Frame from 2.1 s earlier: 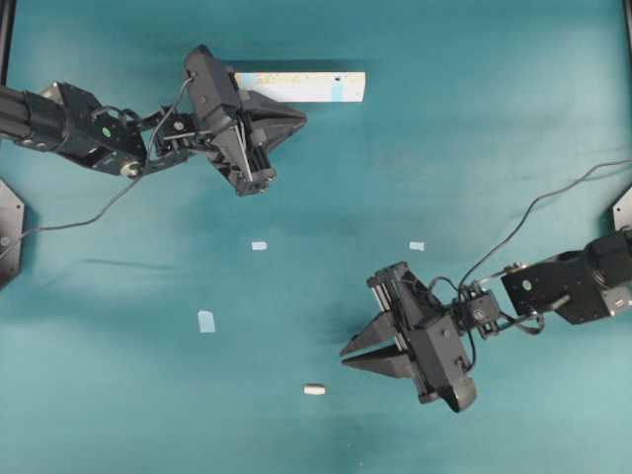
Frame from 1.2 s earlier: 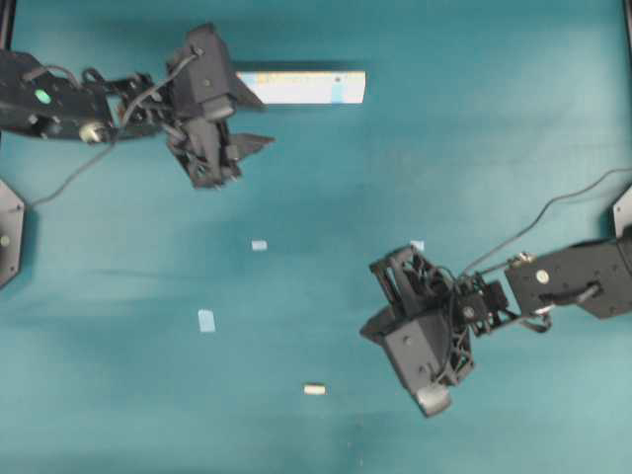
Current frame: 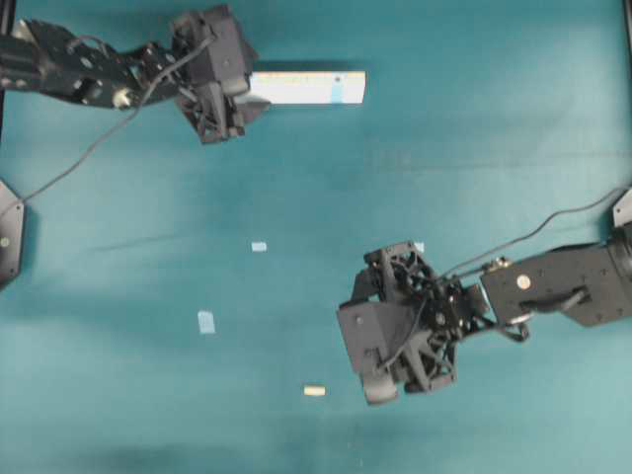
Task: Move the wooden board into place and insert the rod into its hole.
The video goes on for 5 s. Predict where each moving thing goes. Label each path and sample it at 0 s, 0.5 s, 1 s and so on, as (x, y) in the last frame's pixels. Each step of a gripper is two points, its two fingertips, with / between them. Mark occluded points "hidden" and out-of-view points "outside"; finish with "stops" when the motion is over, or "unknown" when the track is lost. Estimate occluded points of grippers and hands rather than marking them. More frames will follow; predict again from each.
white wooden board with holes: (278, 87) (277, 76) (292, 74) (323, 152) (343, 217) (344, 231) (342, 231) (341, 234) stops
robot's left gripper: (252, 49)/(267, 108) (260, 70)/(266, 91) (268, 71)/(271, 89) (302, 152)/(305, 170) (323, 211)/(324, 229) (323, 225)/(324, 243) (323, 225)/(325, 243) (321, 225)/(322, 252) (320, 220)/(320, 258) (300, 207)/(300, 266) (289, 206)/(289, 269)
robot's right gripper: (360, 367)/(346, 303) (361, 364)/(348, 301) (363, 363)/(349, 300) (363, 362)/(349, 299) (363, 361)/(349, 299) (363, 361)/(348, 299) (363, 361)/(348, 299) (363, 361)/(348, 299) (362, 361)/(348, 299) (337, 364)/(333, 299) (293, 402)/(293, 337)

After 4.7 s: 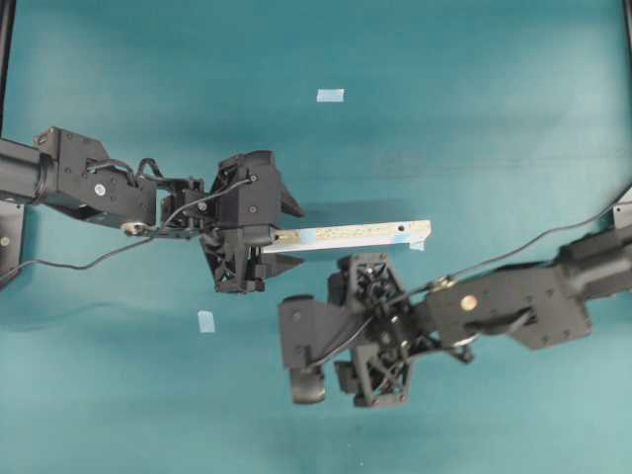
robot's left gripper: (297, 207)/(297, 266) (283, 205)/(283, 268) (278, 206)/(278, 268) (279, 208)/(278, 271) stops
robot's right gripper: (321, 375)/(320, 310) (282, 410)/(285, 345) (286, 424)/(294, 361) (286, 423)/(294, 361) (285, 418)/(291, 367) (288, 408)/(292, 375) (290, 407)/(293, 375) (294, 412)/(297, 380) (292, 411)/(295, 379) (288, 410)/(291, 378) (289, 398)/(289, 391)

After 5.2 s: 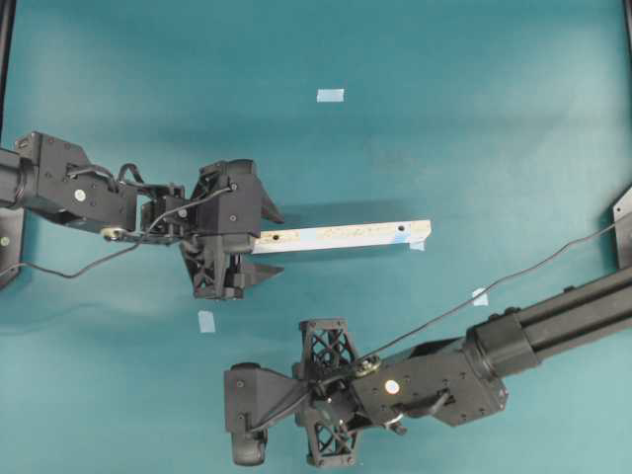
short wooden rod: hidden hidden (309, 300) (338, 261) (370, 241) (400, 220) (414, 211) (399, 220) (397, 227) (392, 225) (392, 223)
robot's left gripper: (277, 212)/(276, 275) (277, 212)/(276, 275) (277, 217)/(277, 269) (284, 219)/(284, 266) (291, 230)/(291, 248) stops
robot's right gripper: (289, 397)/(289, 390) (282, 362)/(282, 354) (295, 307)/(295, 299) (330, 263)/(330, 255) (362, 242)/(362, 235) (393, 224)/(392, 217) (423, 209)/(422, 203) (401, 222)/(400, 216) (398, 227)/(397, 221) (393, 226)/(392, 220) (394, 224)/(393, 218)

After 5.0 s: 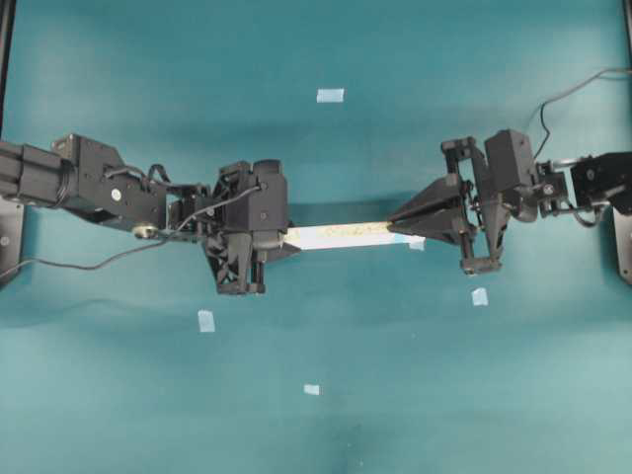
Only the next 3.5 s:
white wooden board with holes: (340, 236) (340, 236) (340, 236) (340, 236) (345, 233) (350, 231) stops
short wooden rod: (392, 223) (396, 224) (402, 225) (402, 225) (408, 222) (413, 221) stops
robot's left gripper: (292, 231)/(292, 249) (291, 231)/(292, 249) (291, 231)/(292, 249) (292, 231)/(292, 249) (295, 225)/(295, 253) (287, 222)/(287, 258) (285, 218)/(286, 256) (274, 214)/(274, 253)
robot's right gripper: (393, 224)/(392, 218) (398, 225)/(397, 219) (411, 229)/(411, 223) (412, 233)/(411, 227) (422, 223)/(422, 217) (418, 244)/(417, 193) (422, 225)/(422, 161) (439, 226)/(440, 159)

